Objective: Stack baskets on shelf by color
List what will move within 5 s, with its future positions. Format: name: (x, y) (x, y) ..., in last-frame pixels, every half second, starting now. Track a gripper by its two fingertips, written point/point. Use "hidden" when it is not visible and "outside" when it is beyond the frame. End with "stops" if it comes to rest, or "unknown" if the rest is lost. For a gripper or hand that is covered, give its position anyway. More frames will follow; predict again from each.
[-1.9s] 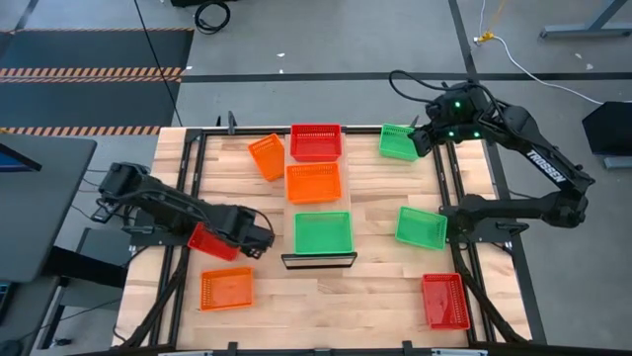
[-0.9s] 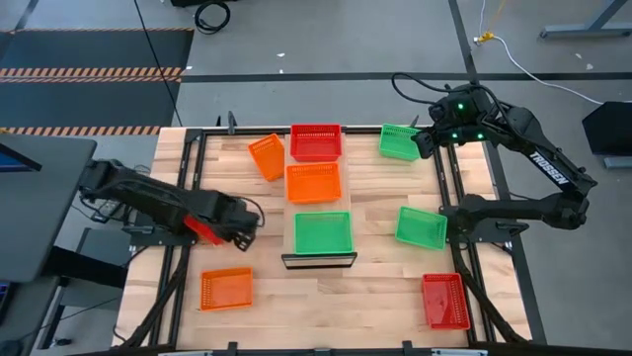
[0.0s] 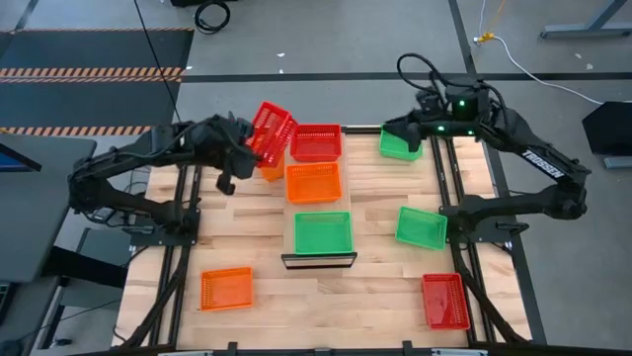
red plastic basket: (271, 133) (285, 142) (282, 145) (282, 142) (288, 137) (294, 133) (297, 130) (302, 124) (307, 120) (314, 115) (318, 123)
robot's left gripper: (261, 160)/(261, 160) (274, 165)/(274, 165) (266, 165)/(266, 165) (265, 162)/(265, 162) (268, 163)/(268, 163) (274, 154)/(274, 154) (278, 147)/(277, 149) (283, 131)/(279, 141) (255, 101)/(259, 122) (247, 101)/(255, 117) (248, 102)/(255, 116)
robot's right gripper: (380, 128)/(383, 125) (330, 123)/(331, 117) (321, 123)/(323, 119) (318, 104)/(323, 100) (304, 123)/(309, 119) (303, 125)/(309, 121) (312, 124)/(315, 122) (321, 120)/(321, 120) (336, 110)/(337, 110) (339, 114)/(340, 114) (342, 122)/(343, 122)

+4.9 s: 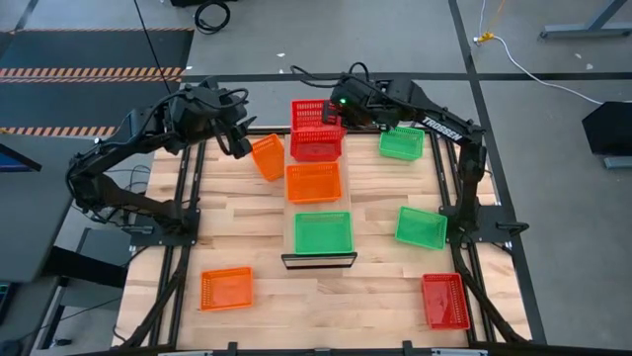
red plastic basket: (319, 121) (312, 133) (318, 133) (318, 135) (317, 138) stops
robot's left gripper: (248, 102)/(255, 116) (246, 105)/(253, 118) (244, 106)/(251, 118) (244, 107)/(252, 119) (245, 107)/(252, 119) (245, 107)/(252, 119) (244, 108)/(251, 121) (248, 145)/(252, 156) (264, 162)/(265, 173) (267, 170)/(269, 179) (269, 175)/(271, 184)
robot's right gripper: (344, 120)/(345, 120) (335, 130)/(336, 130) (341, 131)/(342, 131) (340, 130)/(343, 130) (336, 128)/(341, 129) (337, 139)/(342, 139) (335, 137)/(341, 137) (357, 124)/(363, 122) (398, 113)/(403, 111) (405, 110)/(410, 108) (398, 118)/(403, 117)

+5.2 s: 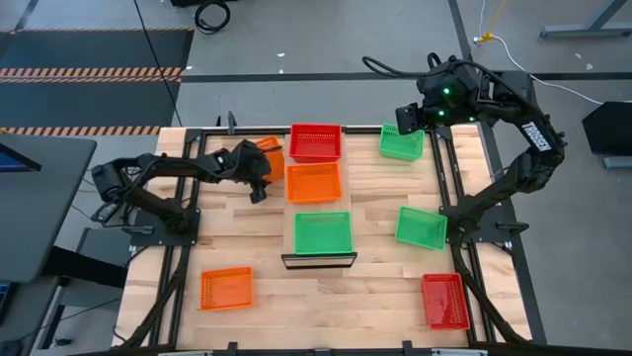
orange plastic basket: (269, 159) (261, 151) (264, 146) (282, 144) (299, 154) (308, 159) (310, 158) (314, 156) (318, 152) (318, 154) (315, 161)
robot's left gripper: (269, 174)/(271, 183) (261, 184)/(261, 184) (251, 159)/(251, 159) (265, 160)/(265, 160) (280, 170)/(280, 170) (287, 171)/(287, 171) (285, 169)/(285, 169) (291, 168)/(290, 168) (293, 156)/(291, 159) (280, 135)/(276, 150) (272, 125)/(272, 139)
robot's right gripper: (397, 120)/(402, 118) (400, 115)/(405, 113) (402, 111)/(408, 108) (405, 106)/(411, 103) (387, 113)/(392, 110) (361, 133)/(365, 131) (328, 146)/(337, 142) (323, 150)/(333, 145) (332, 144)/(332, 143) (339, 150)/(339, 150) (337, 157)/(338, 157)

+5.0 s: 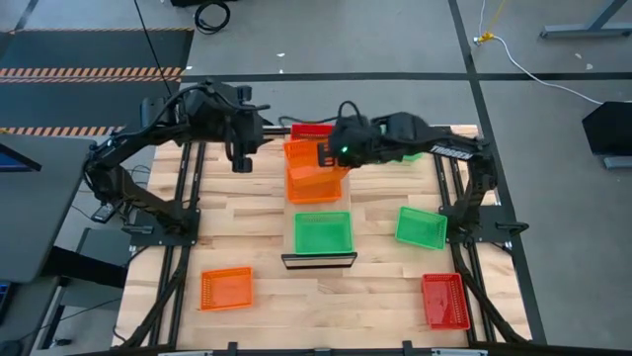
orange plastic basket: (315, 161) (304, 176) (313, 174) (313, 173) (311, 176) (313, 179) stops
robot's left gripper: (272, 125)/(272, 139) (270, 126)/(271, 138) (270, 128)/(271, 139) (270, 129)/(272, 140) (270, 129)/(272, 140) (271, 129)/(272, 140) (271, 130)/(272, 141) (270, 131)/(272, 142) (264, 146)/(268, 155) (263, 156)/(268, 163) (261, 158)/(266, 166)
robot's right gripper: (337, 157)/(338, 157) (329, 172)/(330, 172) (338, 169)/(339, 169) (337, 168)/(338, 168) (334, 169)/(338, 170) (333, 170)/(339, 171) (333, 174)/(343, 175) (361, 154)/(371, 154) (405, 146)/(414, 146) (414, 148)/(422, 149) (407, 152)/(415, 153)

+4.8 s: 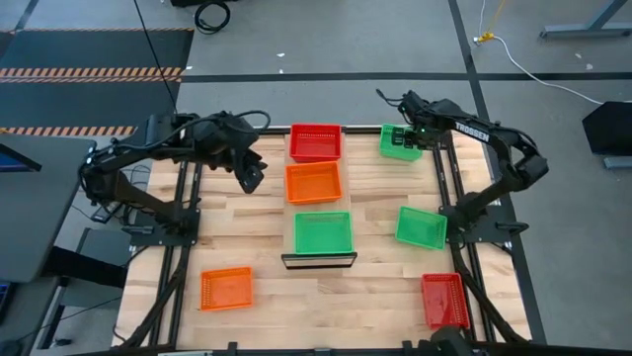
green plastic basket: (401, 142) (401, 142) (401, 142) (402, 141) (403, 139) (404, 140) (404, 142) (392, 146) (371, 151) (350, 155) (329, 206)
robot's left gripper: (261, 159)/(266, 166) (260, 159)/(265, 166) (259, 158)/(264, 166) (259, 165)/(264, 173) (259, 171)/(264, 178) (259, 170)/(264, 177) (259, 175)/(265, 182) (259, 177)/(265, 184) (258, 165)/(264, 173) (264, 136)/(270, 145) (252, 137)/(256, 147)
robot's right gripper: (410, 148)/(419, 149) (398, 147)/(406, 146) (396, 151)/(401, 145) (394, 162)/(397, 155) (395, 156)/(398, 150) (395, 155)/(400, 146) (399, 164)/(404, 154) (402, 165)/(403, 165) (395, 137)/(395, 136) (356, 175)/(356, 175) (332, 235)/(332, 235)

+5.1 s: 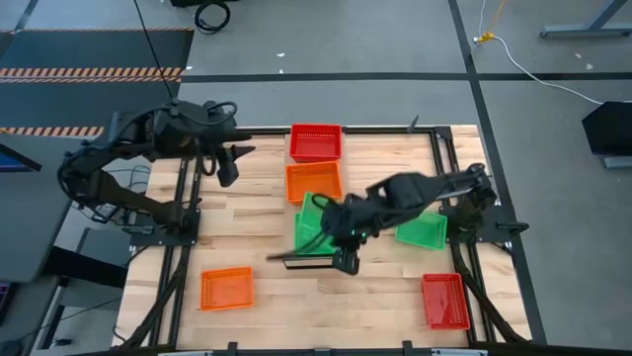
green plastic basket: (325, 216) (329, 222) (325, 225) (326, 224) (325, 225) (324, 228) (318, 222) (318, 228) (324, 230) (320, 231) (317, 231)
robot's left gripper: (251, 138)/(254, 148) (253, 154)/(256, 163) (254, 163)/(257, 172) (254, 163)/(257, 172) (254, 163)/(257, 172) (254, 163)/(257, 172) (253, 163)/(256, 172) (253, 163)/(256, 172) (252, 166)/(256, 176) stops
robot's right gripper: (332, 244)/(332, 244) (338, 246)/(338, 246) (335, 249)/(335, 248) (336, 246)/(336, 245) (336, 248)/(336, 246) (335, 248)/(335, 242) (328, 243)/(328, 242) (325, 247)/(325, 241) (333, 252)/(333, 250) (327, 255)/(326, 252) (325, 262)/(325, 252)

